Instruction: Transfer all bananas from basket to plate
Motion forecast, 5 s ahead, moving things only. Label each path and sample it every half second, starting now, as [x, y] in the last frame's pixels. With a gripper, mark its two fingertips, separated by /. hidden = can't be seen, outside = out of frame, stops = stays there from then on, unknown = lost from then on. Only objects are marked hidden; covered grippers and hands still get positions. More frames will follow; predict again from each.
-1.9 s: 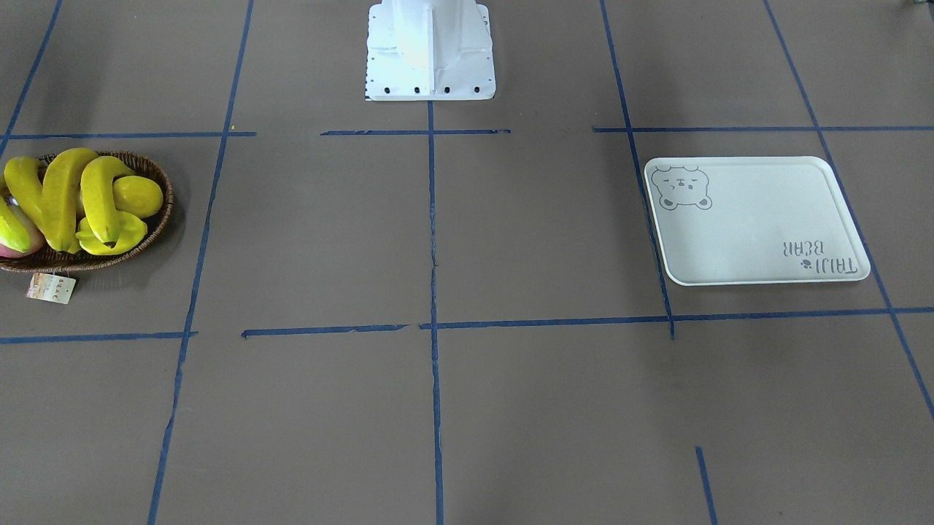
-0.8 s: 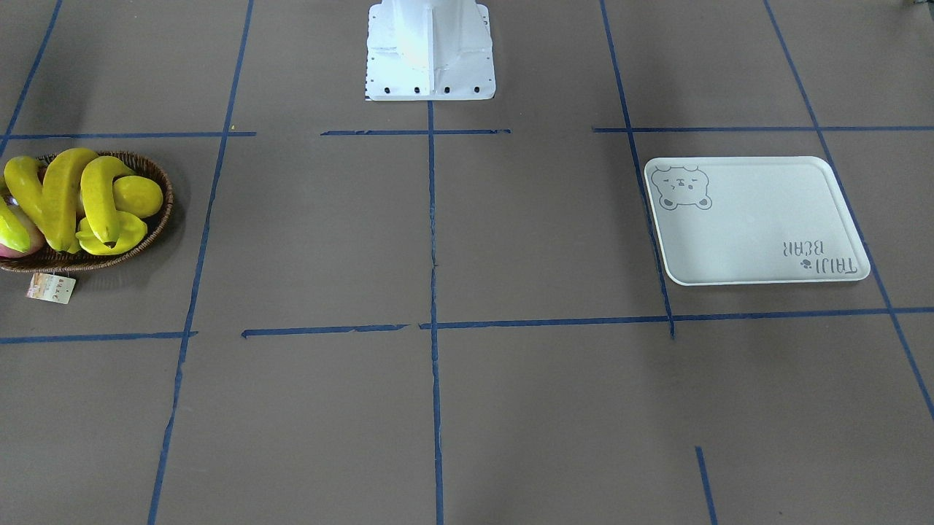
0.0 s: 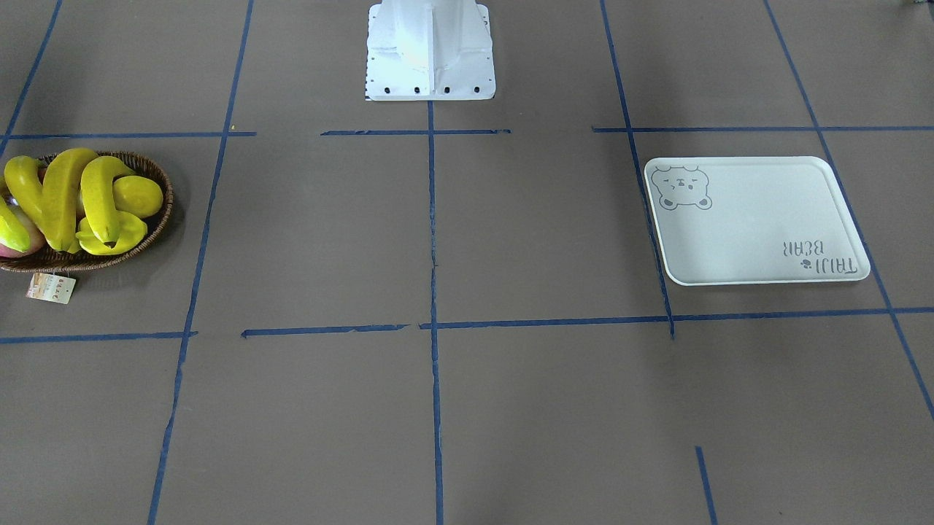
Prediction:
greenish-yellow banana: [10, 225] [10, 225] [9, 226] [6, 229] hidden hidden hidden hidden [15, 245] [123, 223] [239, 200]
robot's left gripper: outside outside outside outside outside outside outside outside outside [913, 193]/[858, 169] [786, 205]/[736, 184]
robot's right gripper: outside outside [10, 186]/outside [5, 191]/outside outside outside outside outside [110, 201]/[86, 210] [237, 179]/[215, 190] [326, 161]/[305, 172]

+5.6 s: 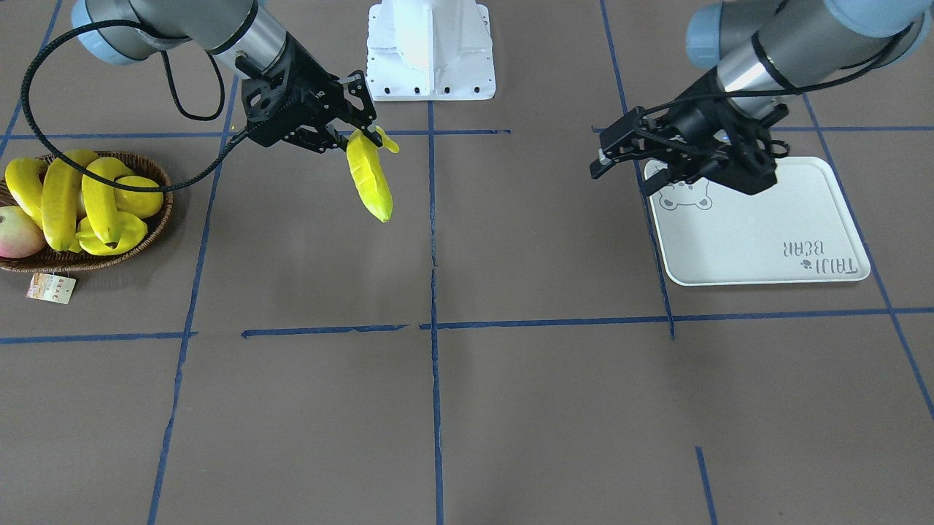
greenish-yellow banana: [369, 174] [396, 167] [423, 161] [444, 156] [444, 156] [445, 156] [446, 154] [481, 166] [538, 188] [628, 189] [720, 188]
robot's left gripper: [631, 190]/[581, 174] [557, 180]/[505, 168] [500, 162]/[447, 149] [469, 163]/[423, 151] [458, 161]/[422, 152] [451, 159]/[422, 151] [446, 157]/[427, 152] [460, 162]/[442, 157] [537, 199]/[521, 199] [658, 219]/[645, 224] [772, 207]/[758, 215]
robot's right gripper: [386, 142]/[367, 154] [436, 128]/[418, 141] [454, 123]/[435, 136] [456, 120]/[437, 133] [457, 118]/[438, 131] [456, 119]/[438, 132] [460, 114]/[433, 133] [463, 104]/[416, 135] [443, 108]/[395, 136] [402, 132]/[348, 148] [338, 158]/[280, 170]

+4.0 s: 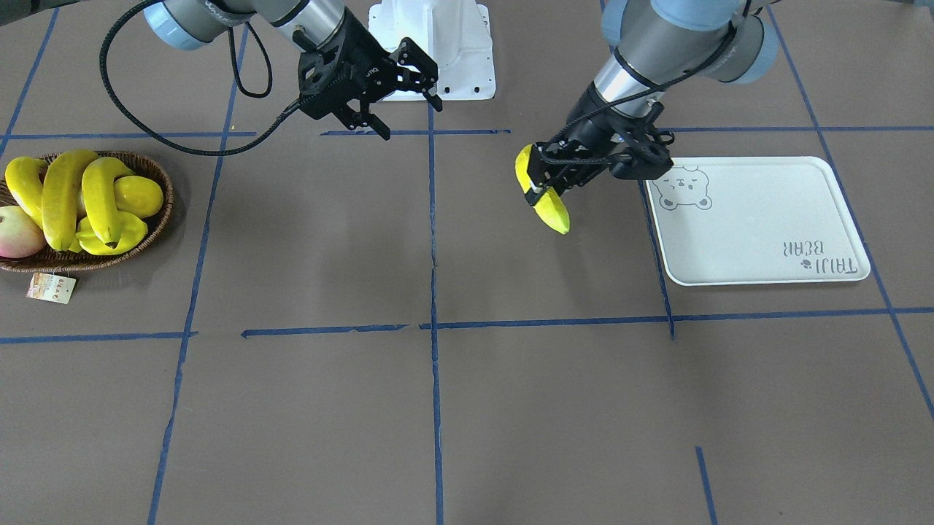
greenish-yellow banana: [541, 190] [634, 189] [726, 187] [802, 191] [820, 209] [827, 217] stops
robot's left gripper: [545, 202]/[529, 202] [665, 219]/[652, 224] [777, 207]/[763, 214] [816, 205]/[803, 213] [835, 221]/[822, 229] [863, 224]/[836, 237] [868, 219]/[829, 235] stops
robot's right gripper: [441, 109]/[393, 136] [399, 134]/[345, 149] [333, 159]/[275, 171] [270, 166]/[208, 179] [253, 168]/[191, 181] [222, 164]/[158, 177] [146, 147]/[82, 163] [100, 143]/[40, 163] [46, 145]/outside [35, 155]/outside [40, 163]/outside

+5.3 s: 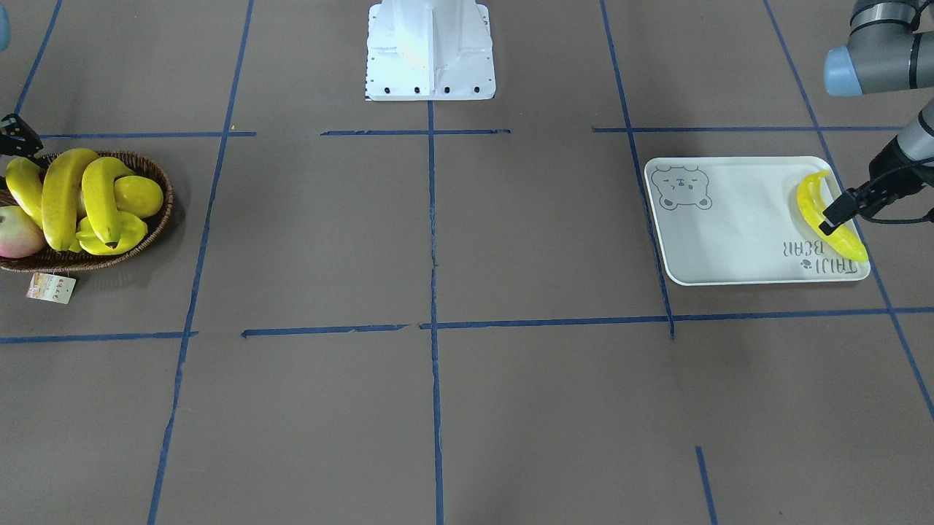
large yellow banana: [28, 190] [27, 193] [26, 198] [23, 212] [19, 226] [61, 229] [141, 225] [225, 212] [316, 191] [414, 162] [426, 161]
robot's left gripper: [864, 217]/[825, 232] [864, 216]/[825, 231] [864, 216]/[825, 231] [864, 216]/[825, 231] [860, 219]/[821, 233] [826, 228]/[784, 228] [743, 225]/[706, 216] [668, 215]/[635, 208] [594, 201]/[560, 198] [521, 190]/[489, 193] [465, 171]/[430, 176]
robot's right gripper: [47, 165]/[7, 185] [44, 171]/[22, 182] [36, 173]/[14, 183] [13, 175]/outside [13, 184]/outside [44, 194]/[17, 205] [133, 188]/[108, 200] [263, 162]/[241, 173] [366, 136]/[346, 149] [433, 121]/[413, 135] [450, 120]/[430, 134]

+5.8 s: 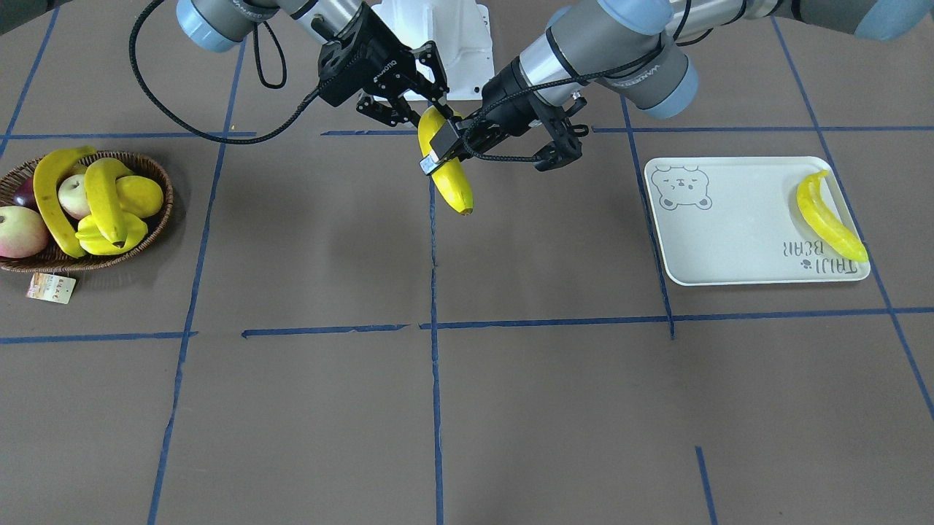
large yellow banana: [445, 160] [445, 153] [510, 179] [584, 209] [659, 226] [737, 221] [803, 218] [803, 224] [803, 230] stops
robot's left gripper: [442, 166]/[421, 169] [440, 164]/[425, 166] [463, 177]/[448, 179] [551, 225]/[538, 230] [668, 239]/[657, 246] [754, 231]/[743, 241] [810, 231]/[799, 240] [834, 227]/[814, 242] [847, 211]/[816, 225] [843, 203]/[811, 214] [842, 202]/[810, 213]
robot's right gripper: [454, 119]/[434, 133] [459, 113]/[426, 136] [457, 108]/[409, 140] [409, 131]/[359, 155] [324, 177]/[272, 194] [222, 190]/[165, 206] [182, 181]/[121, 199] [169, 176]/[106, 193] [120, 161]/[56, 180] [93, 158]/[29, 177] [115, 161]/[57, 177]

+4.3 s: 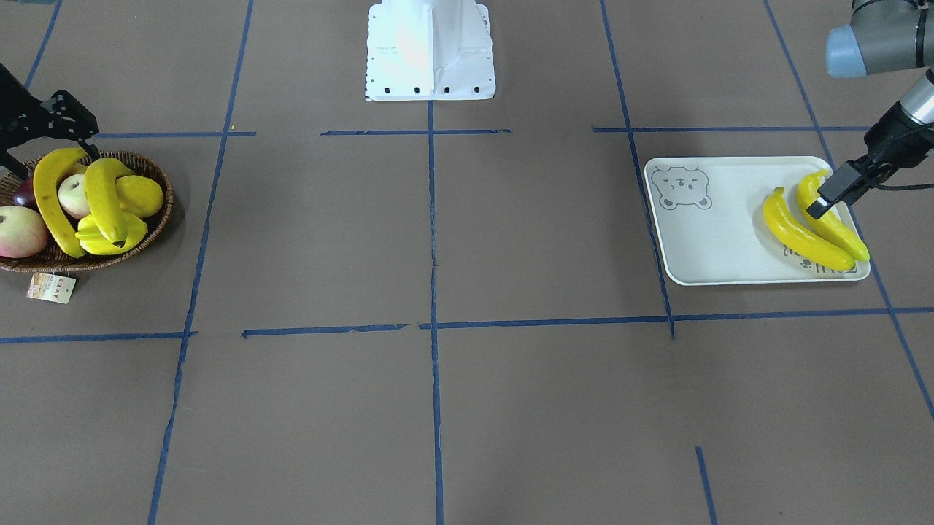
long-stemmed yellow banana: [105, 195] [105, 195] [105, 195] [105, 195] [103, 194] [101, 192] [92, 188] [120, 191] [176, 199] [275, 182] [376, 163]
robot's left gripper: [844, 204]/[812, 216] [842, 202]/[810, 213] [841, 201]/[810, 213] [841, 201]/[810, 213] [841, 201]/[810, 213] [841, 201]/[810, 213] [839, 201]/[808, 213] [804, 209]/[769, 212] [738, 219]/[699, 214] [645, 208]/[608, 201] [554, 188]/[515, 181]
robot's right gripper: [94, 157]/[30, 176] [105, 159]/[44, 176] [128, 163]/[73, 178] [134, 169]/[86, 181] [131, 171]/[93, 181] [121, 168]/[99, 174] [102, 158]/[80, 165] [128, 167]/[106, 175] [227, 170]/[207, 179] [340, 150]/[321, 159] [426, 130]/[407, 141]

